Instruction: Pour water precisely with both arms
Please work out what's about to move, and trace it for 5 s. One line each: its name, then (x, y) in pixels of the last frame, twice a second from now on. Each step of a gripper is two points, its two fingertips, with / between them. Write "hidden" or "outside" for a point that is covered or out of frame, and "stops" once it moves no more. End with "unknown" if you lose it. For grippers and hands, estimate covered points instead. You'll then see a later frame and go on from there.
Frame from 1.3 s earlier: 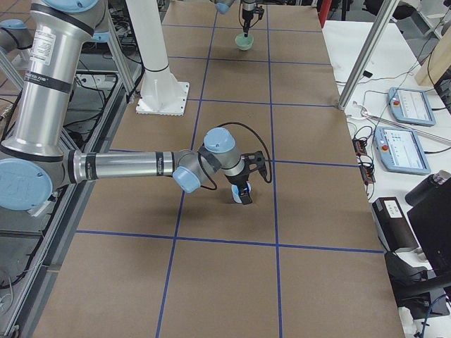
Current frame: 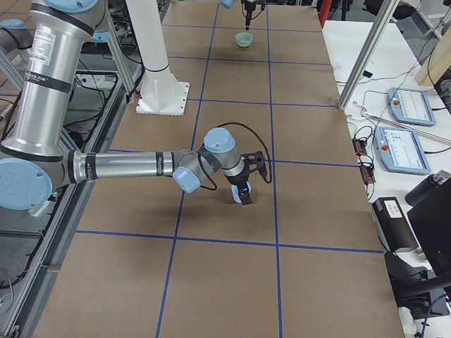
robot's left gripper: (247, 26)/(246, 30) (251, 12)/(250, 17) (251, 5)/(251, 10) (252, 0)/(252, 5) outside/(249, 2) outside/(246, 3) stops
robot's right gripper: (246, 182)/(250, 202) (244, 185)/(247, 206) (253, 185)/(256, 206) (253, 187)/(256, 209) (247, 192)/(250, 214) (237, 201)/(237, 224) (235, 203)/(235, 225) (236, 206)/(236, 229) (236, 206)/(236, 229) (237, 208)/(237, 231) (241, 205)/(242, 228)

